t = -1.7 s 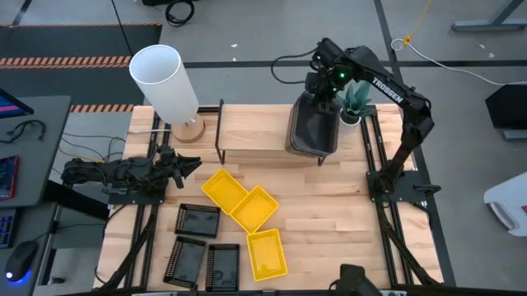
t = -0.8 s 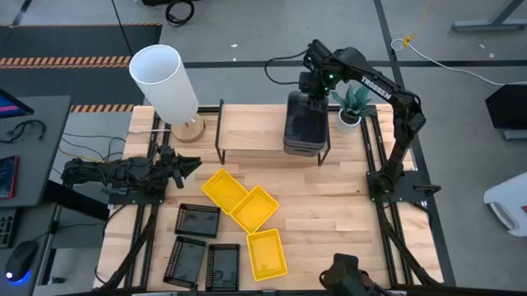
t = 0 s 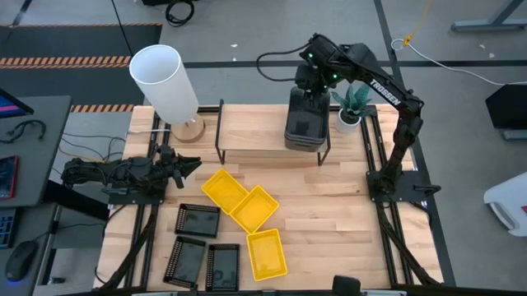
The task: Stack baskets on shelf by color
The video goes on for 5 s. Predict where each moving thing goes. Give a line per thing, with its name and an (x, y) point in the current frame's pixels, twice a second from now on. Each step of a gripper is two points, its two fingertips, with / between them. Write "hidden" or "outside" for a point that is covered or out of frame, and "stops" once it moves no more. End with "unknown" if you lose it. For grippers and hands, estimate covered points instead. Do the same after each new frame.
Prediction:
robot's right gripper: (301, 101)/(303, 92) (298, 129)/(299, 120) (304, 137)/(305, 129) (321, 139)/(321, 131) (321, 137)/(322, 129) (310, 126)/(311, 117) (323, 145)/(323, 137) (324, 165)/(322, 158) (333, 172)/(330, 167) (338, 167)/(338, 167) (341, 159)/(341, 159)

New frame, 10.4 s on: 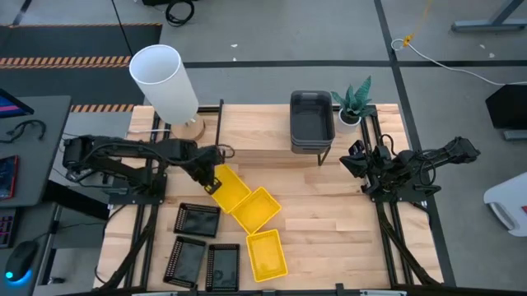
yellow basket: (227, 188) (233, 167) (238, 146) (236, 133) (231, 128) (232, 129) (234, 125) stops
robot's left gripper: (213, 181)/(213, 181) (233, 155)/(233, 155) (235, 129)/(235, 129) (226, 113)/(226, 113) (226, 114)/(226, 114) (228, 110)/(228, 112) (231, 102)/(231, 111) (251, 144)/(249, 151) (252, 182)/(250, 188) (240, 212)/(235, 220) (248, 217)/(243, 227)

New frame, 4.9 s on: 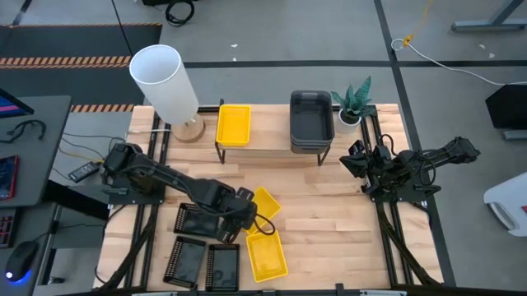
yellow basket: (256, 210) (256, 210) (256, 210) (255, 210) (254, 199) (260, 174) (257, 138) (239, 114) (235, 118) (233, 122) (233, 124)
robot's left gripper: (247, 217)/(242, 227) (245, 219)/(240, 227) (244, 220)/(239, 228) (245, 218)/(241, 223) (243, 215)/(243, 216) (250, 193)/(250, 193) (250, 156)/(250, 156) (232, 133)/(232, 133) (231, 135)/(231, 135) (230, 136)/(230, 143) (238, 142)/(239, 151)

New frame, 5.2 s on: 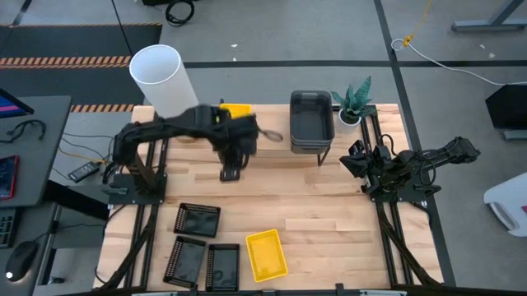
yellow basket: (267, 255) (267, 255) (267, 255) (267, 255) (263, 253) (255, 234) (244, 182) (233, 125) (228, 111) (228, 118) (232, 123)
robot's left gripper: (243, 162)/(242, 171) (255, 202)/(254, 213) (267, 227)/(265, 235) (264, 231)/(263, 242) (260, 231)/(260, 239) (257, 218)/(257, 218) (247, 150)/(247, 150) (230, 105)/(230, 106) (222, 92)/(222, 93) (227, 99)/(227, 100) (230, 94)/(230, 103)

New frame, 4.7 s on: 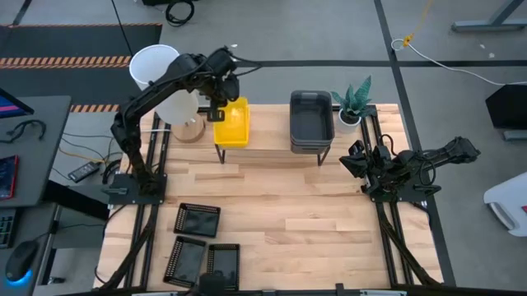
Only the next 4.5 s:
black perforated basket: (198, 220) (198, 220) (198, 220) (198, 220) (198, 220) (198, 220) (198, 220) (201, 216) (219, 215) (259, 178)
robot's left gripper: (228, 102)/(228, 104) (231, 94)/(232, 104) (228, 159)/(227, 164) (211, 203)/(210, 208) (211, 209)/(217, 218) (212, 215)/(219, 223) (218, 222)/(225, 228) (218, 225)/(219, 227) (223, 237)/(223, 237) (260, 197)/(260, 198)

